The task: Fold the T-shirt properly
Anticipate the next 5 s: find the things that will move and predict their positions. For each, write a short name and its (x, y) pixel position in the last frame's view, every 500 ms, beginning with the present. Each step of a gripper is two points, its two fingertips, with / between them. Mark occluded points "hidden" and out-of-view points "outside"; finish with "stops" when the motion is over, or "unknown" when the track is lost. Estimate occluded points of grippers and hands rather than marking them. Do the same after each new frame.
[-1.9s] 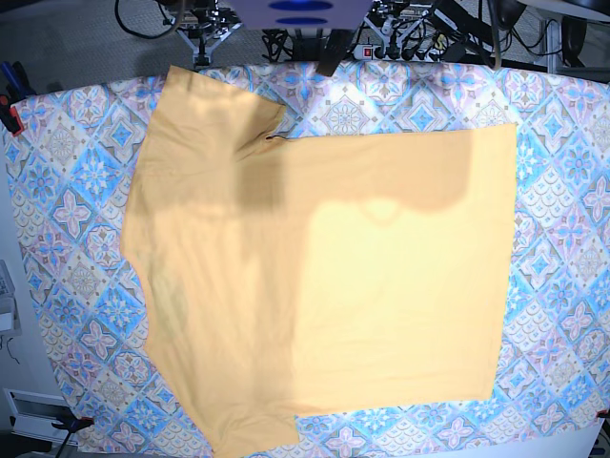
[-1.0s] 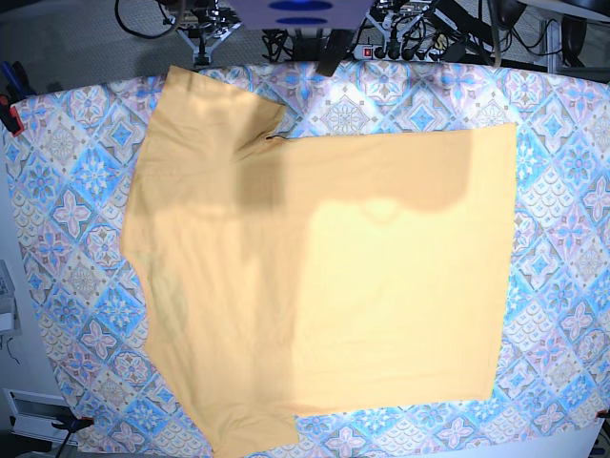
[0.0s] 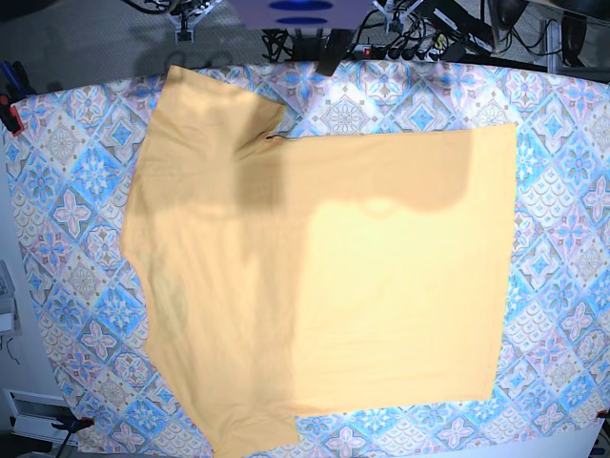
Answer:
robot's left gripper: outside outside outside (432, 1)/(431, 0) (431, 23)/(430, 23) (462, 79)/(461, 79) (482, 119)/(469, 125) (494, 111)/(490, 124) (491, 114)/(489, 127) (502, 110)/(501, 123) (499, 127)/(499, 140)
robot's right gripper: (199, 1)/(195, 1) outside outside outside (124, 4)/(120, 5) (117, 36)/(113, 37) (115, 55)/(111, 55) (115, 60)/(112, 60) stops

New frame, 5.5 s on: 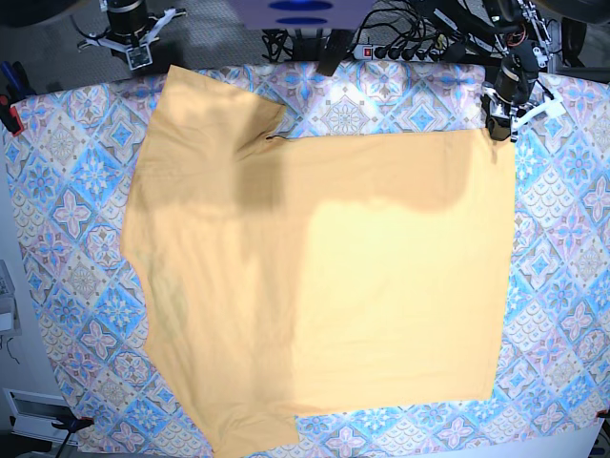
yellow T-shirt: (311, 265) (311, 265) (311, 265) (311, 265) (311, 265) (311, 263) (311, 252) (312, 243) (314, 250) (317, 271) (318, 285)
robot's left gripper: (493, 135)/(493, 135) (492, 134)/(492, 135) (492, 135)/(492, 135) (492, 134)/(492, 135) (492, 134)/(492, 135) (491, 131)/(491, 131) (496, 115)/(496, 115) (500, 94)/(500, 95) (510, 138)/(510, 138) (516, 189)/(516, 189) (525, 240)/(525, 241)
robot's right gripper: (142, 58)/(138, 60) (162, 84)/(144, 89) (191, 63)/(174, 70) (190, 73)/(173, 80) (187, 74)/(172, 81) (180, 73)/(179, 73) (174, 60)/(173, 61) (166, 51)/(165, 51) (159, 125)/(158, 125) (154, 210)/(153, 210) (175, 256)/(174, 257)

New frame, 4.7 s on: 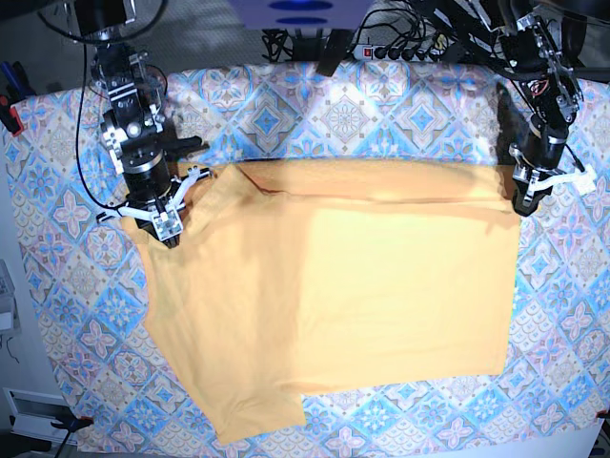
yellow T-shirt: (317, 281) (318, 288) (318, 293) stops
robot's left gripper: (519, 212)/(519, 213) (527, 249)/(527, 250) (516, 236)/(516, 237) (520, 223)/(512, 238) (513, 203)/(507, 220) (506, 187)/(503, 204) (494, 183)/(494, 201) (489, 196)/(489, 201) stops
robot's right gripper: (167, 236)/(166, 236) (175, 266)/(175, 266) (190, 307)/(189, 307) (201, 286)/(191, 291) (185, 263)/(170, 268) (173, 240)/(157, 245) (174, 239)/(158, 244) (173, 209)/(158, 215) (177, 203)/(155, 212) (165, 205)/(144, 204) (157, 202)/(143, 192)

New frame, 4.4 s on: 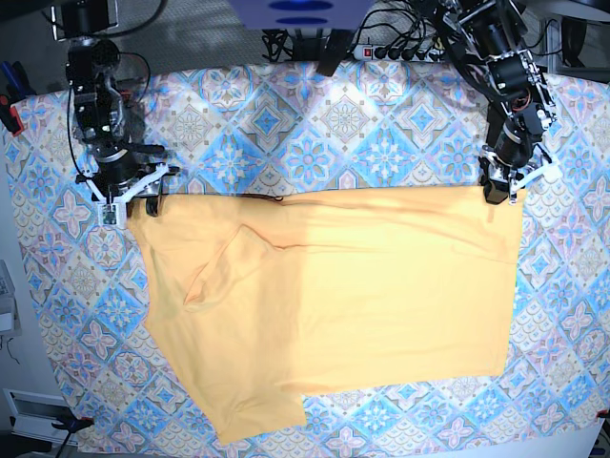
yellow T-shirt: (318, 295) (318, 295) (318, 295) (313, 289) (299, 275) (285, 261) (285, 261) (284, 261) (284, 254) (282, 220) (283, 202)
robot's left gripper: (488, 196)/(488, 200) (488, 196)/(488, 200) (488, 196)/(488, 200) (488, 196)/(488, 199) (493, 168)/(492, 171) (491, 156)/(491, 158) (474, 157)/(472, 171) (467, 164)/(468, 183) (461, 158)/(461, 158) (469, 123)/(469, 123) (469, 94)/(469, 95)
robot's right gripper: (159, 203)/(136, 204) (158, 202)/(144, 192) (163, 201)/(149, 187) (161, 205)/(157, 200) (142, 172)/(142, 172) (125, 151)/(125, 150) (128, 148)/(127, 147) (128, 149)/(128, 149) (118, 145)/(117, 144) (113, 107)/(112, 106) (113, 89)/(113, 88)

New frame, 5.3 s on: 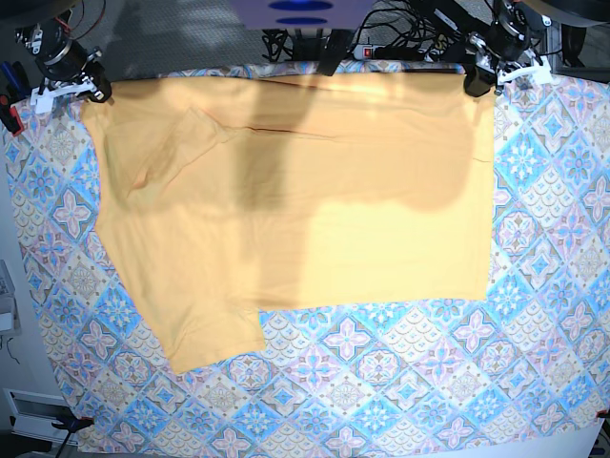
yellow T-shirt: (284, 198) (277, 193) stops
robot's left gripper: (468, 92)/(468, 92) (464, 80)/(462, 98) (465, 79)/(463, 100) (488, 72)/(487, 94) (507, 111)/(503, 131) (516, 193)/(509, 214) (500, 258)/(489, 281) (497, 266)/(484, 289) (489, 263)/(474, 286) (467, 262)/(457, 273) (462, 257)/(462, 258)
robot's right gripper: (113, 87)/(113, 87) (98, 89)/(93, 81) (79, 94)/(71, 78) (70, 119)/(59, 104) (86, 169)/(72, 157) (122, 207)/(105, 198) (147, 233)/(128, 226) (149, 245)/(135, 242) (149, 247)/(134, 243) stops

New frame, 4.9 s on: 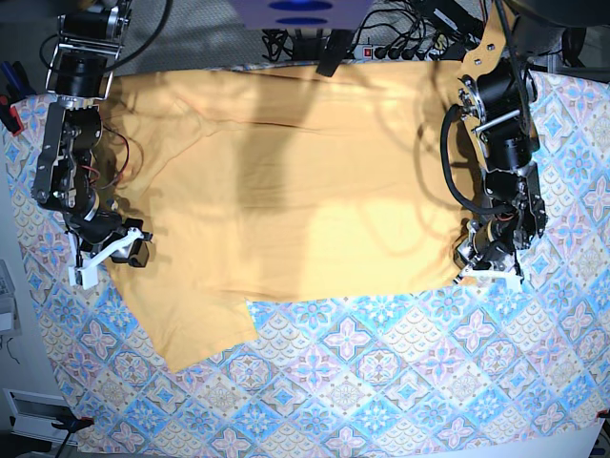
robot's left gripper: (461, 259)/(460, 260) (476, 261)/(476, 262) (480, 250)/(479, 251) (479, 244)/(479, 244) (479, 244)/(479, 244) (479, 243)/(479, 244) (488, 257)/(487, 258) (484, 244)/(483, 245) stops
robot's right gripper: (148, 251)/(134, 248) (133, 269)/(118, 266) (142, 268)/(127, 269) (114, 271)/(99, 270) (125, 254)/(105, 255) (132, 253)/(130, 254) (110, 250)/(108, 250) (120, 248)/(109, 249) (141, 256)/(120, 258) (140, 252)/(118, 253) (127, 251)/(127, 251)

